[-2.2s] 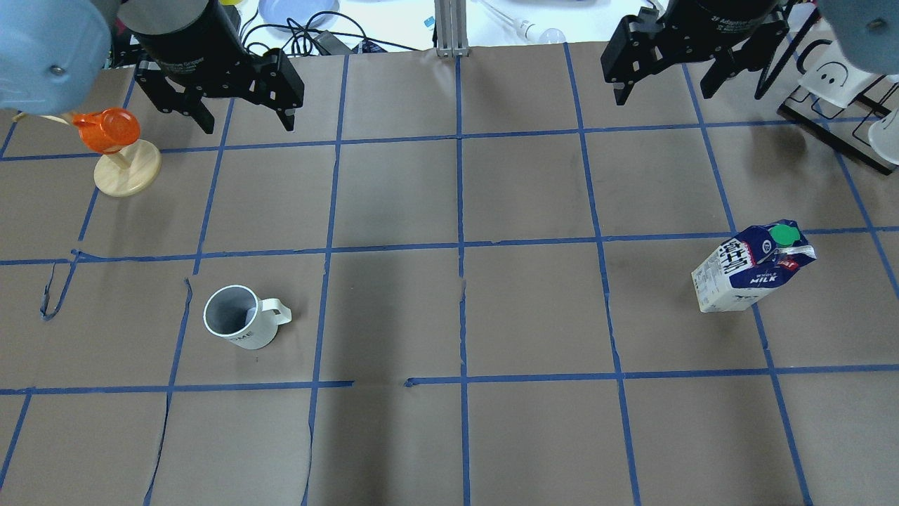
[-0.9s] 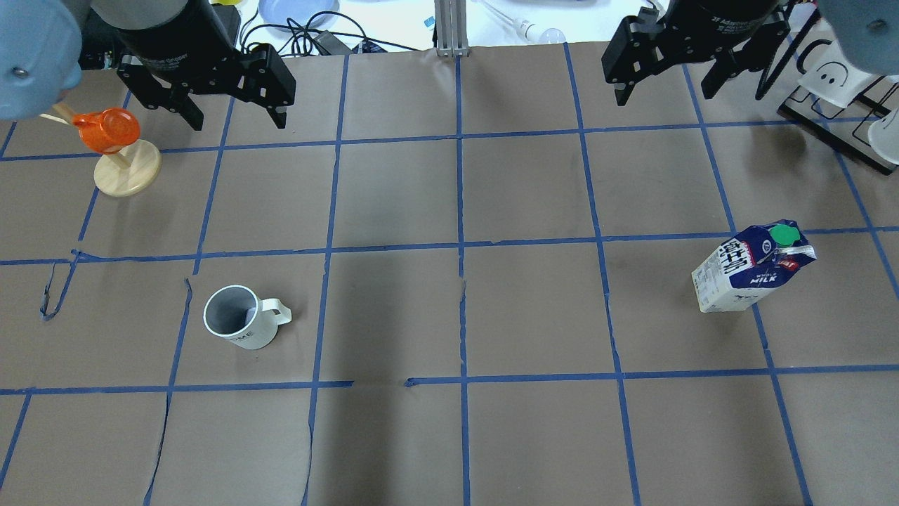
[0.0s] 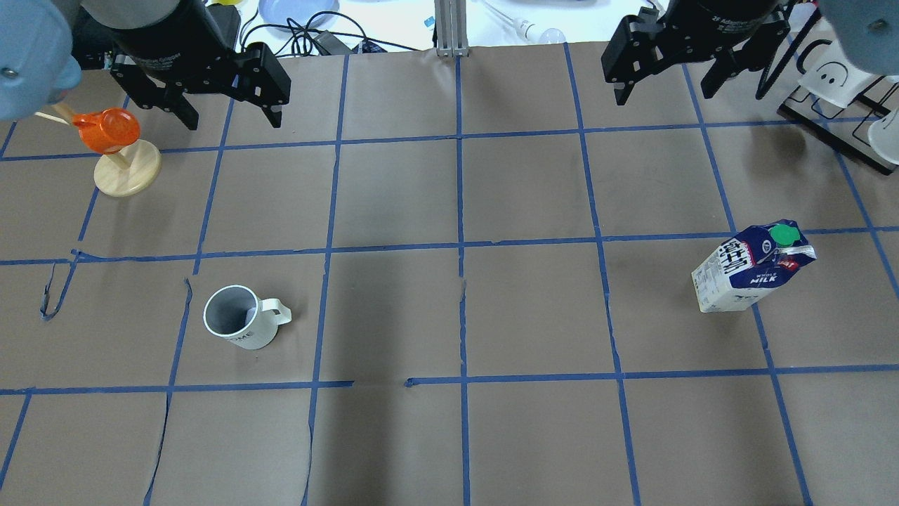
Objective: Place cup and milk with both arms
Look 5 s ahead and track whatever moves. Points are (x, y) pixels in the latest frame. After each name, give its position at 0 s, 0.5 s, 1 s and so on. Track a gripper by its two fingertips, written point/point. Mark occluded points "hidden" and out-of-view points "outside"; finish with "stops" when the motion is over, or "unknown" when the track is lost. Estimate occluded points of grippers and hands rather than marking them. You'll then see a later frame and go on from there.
white mug: (244, 318) (244, 318) (244, 318) (244, 318) (244, 318) (245, 316) (246, 312) (277, 267) (341, 226) (404, 185) (431, 171)
robot's left gripper: (199, 124)/(275, 121) (172, 145)/(245, 146) (145, 238)/(208, 236) (175, 293)/(231, 289) (185, 318)/(240, 314) (190, 330)/(234, 325) (213, 319)/(216, 319) (247, 272)/(249, 272) (356, 249)/(359, 248) (393, 180)/(395, 179) (406, 160)/(408, 159)

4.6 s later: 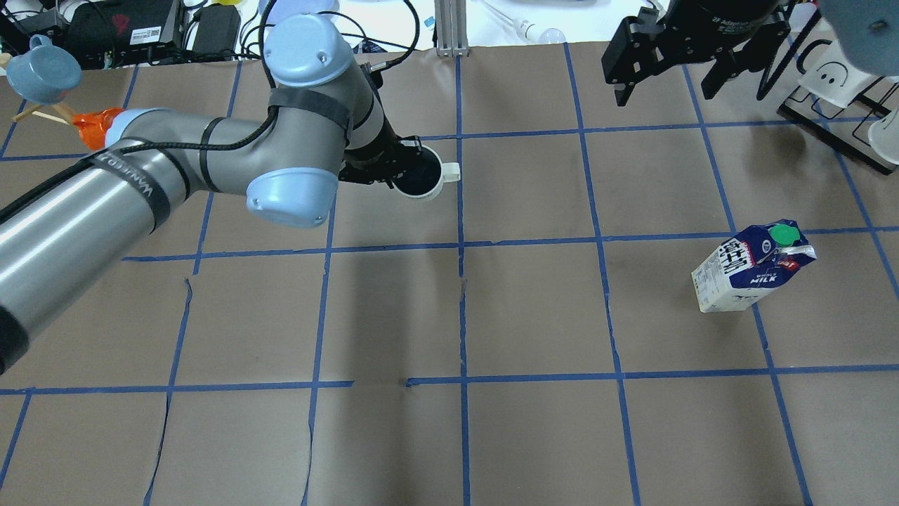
white mug: (423, 173) (435, 170) (446, 168) (450, 167) (443, 170) stops
blue and white milk carton: (750, 267) (750, 267) (750, 267) (750, 267) (750, 267) (750, 267) (750, 267) (750, 268) (752, 260) (757, 218) (706, 162)
robot's left gripper: (397, 167)/(400, 166) (409, 163)/(411, 162) (419, 168)/(421, 167) (429, 174)/(432, 173) (418, 174)/(444, 165) (355, 141)/(407, 129) (238, 121)/(299, 118) (149, 117)/(218, 118) (147, 137)/(218, 137) (151, 140)/(219, 138) (163, 148)/(229, 147)
robot's right gripper: (624, 99)/(704, 95) (624, 99)/(704, 95) (623, 100)/(703, 95) (621, 106)/(700, 101) (646, 132)/(722, 127) (743, 178)/(813, 171) (744, 241)/(803, 231) (745, 256)/(793, 248) (760, 249)/(791, 244) (773, 198)/(800, 194) (734, 114)/(761, 108)

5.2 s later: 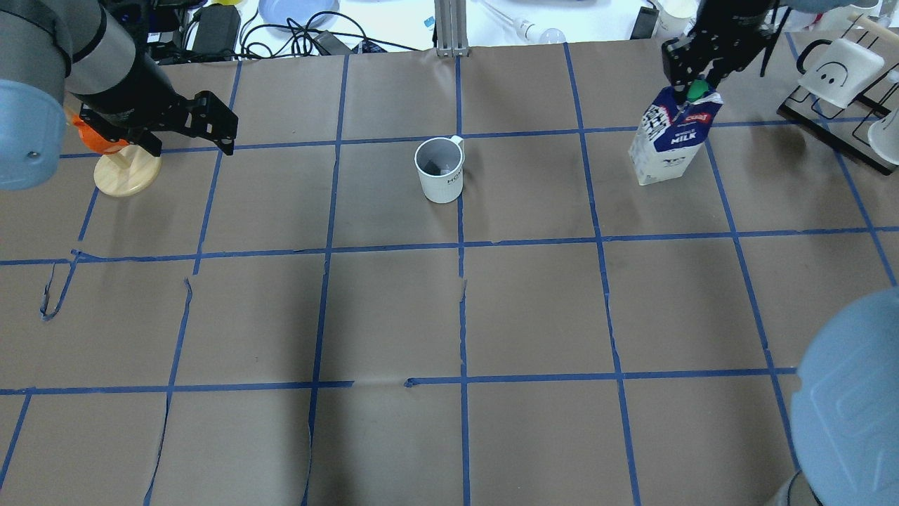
blue and white milk carton: (673, 135) (579, 139) (530, 140) (510, 141) (503, 145) stops
robot's right gripper: (683, 101)/(709, 96) (581, 106)/(606, 107) (519, 106)/(543, 109) (508, 111)/(532, 114) (494, 105)/(539, 109) (521, 65)/(584, 71) (599, 86)/(672, 90) (612, 111)/(687, 113) stops

